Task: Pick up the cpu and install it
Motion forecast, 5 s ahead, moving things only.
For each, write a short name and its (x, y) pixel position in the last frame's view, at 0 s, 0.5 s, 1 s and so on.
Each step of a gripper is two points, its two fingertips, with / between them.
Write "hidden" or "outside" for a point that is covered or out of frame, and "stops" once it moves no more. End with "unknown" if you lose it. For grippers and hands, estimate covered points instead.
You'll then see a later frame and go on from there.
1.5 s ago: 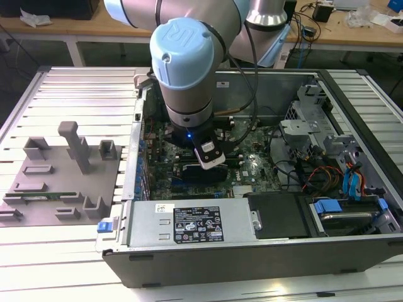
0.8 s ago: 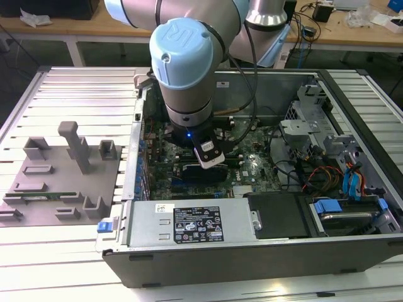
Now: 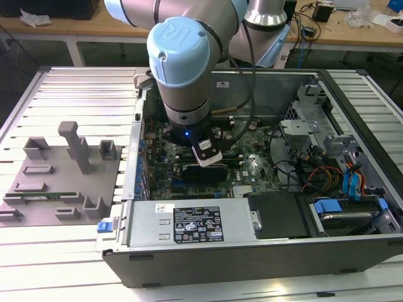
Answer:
gripper: (196, 151)/(196, 151) (196, 151)/(196, 151) (196, 151)/(196, 151) (196, 151)/(196, 151) (196, 152)/(196, 152) (197, 142)/(197, 142) (198, 137)/(198, 137) (201, 142)/(201, 142) (206, 143)/(205, 143) (208, 143)/(208, 143) (202, 145)/(202, 145)

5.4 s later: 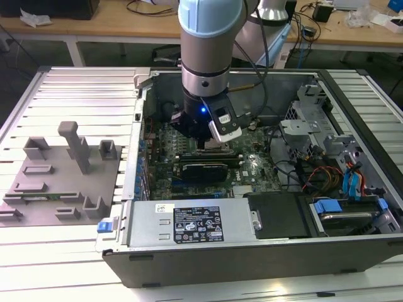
gripper: (202, 147)/(201, 147) (201, 146)/(201, 146) (201, 144)/(201, 144) (200, 146)/(200, 146) (199, 148)/(199, 148) (199, 150)/(198, 150) (199, 152)/(198, 152) (198, 153)/(198, 153) (196, 154)/(196, 154) stops

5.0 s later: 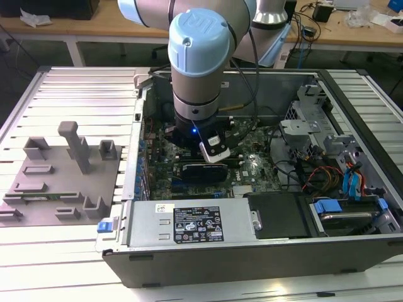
gripper: (195, 154)/(195, 154) (195, 154)/(195, 153) (195, 152)/(195, 152) (195, 152)/(195, 152) (195, 153)/(195, 153) (195, 153)/(195, 153) (195, 149)/(195, 149) (195, 148)/(195, 148) (196, 141)/(195, 141) (197, 137)/(197, 137) (204, 143)/(203, 143)

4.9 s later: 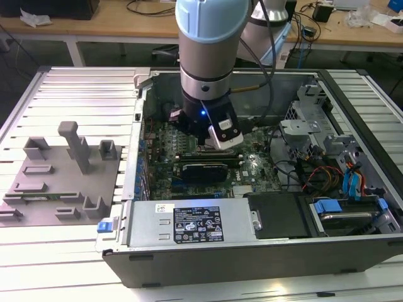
gripper: (202, 143)/(202, 143) (207, 144)/(207, 144) (206, 144)/(206, 144) (206, 146)/(206, 145) (203, 148)/(203, 148) (202, 149)/(202, 149) (203, 150)/(203, 150) (204, 151)/(203, 151) stops

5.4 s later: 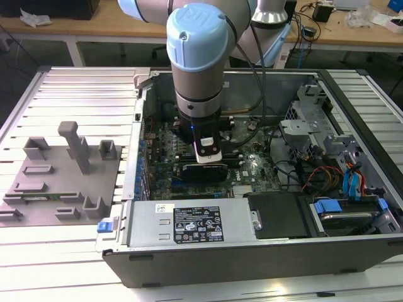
gripper: (202, 154)/(202, 154) (200, 153)/(200, 153) (200, 153)/(200, 153) (200, 153)/(200, 153) (200, 152)/(200, 152) (200, 149)/(200, 149) (201, 149)/(200, 149) (201, 149)/(201, 149) (201, 145)/(200, 145) (200, 144)/(200, 144) (201, 139)/(200, 139)

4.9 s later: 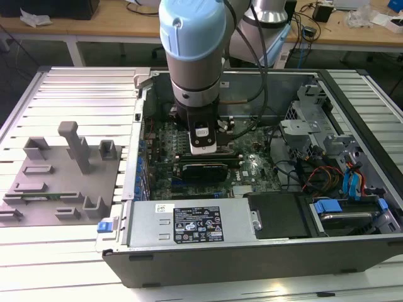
gripper: (201, 140)/(200, 140) (201, 134)/(201, 134) (201, 134)/(201, 134) (200, 134)/(200, 134) (206, 134)/(206, 133) (210, 136)/(209, 136) (208, 141)/(208, 140) (206, 141)/(206, 141) (209, 143)/(209, 143) (207, 145)/(207, 145) (206, 148)/(206, 148)

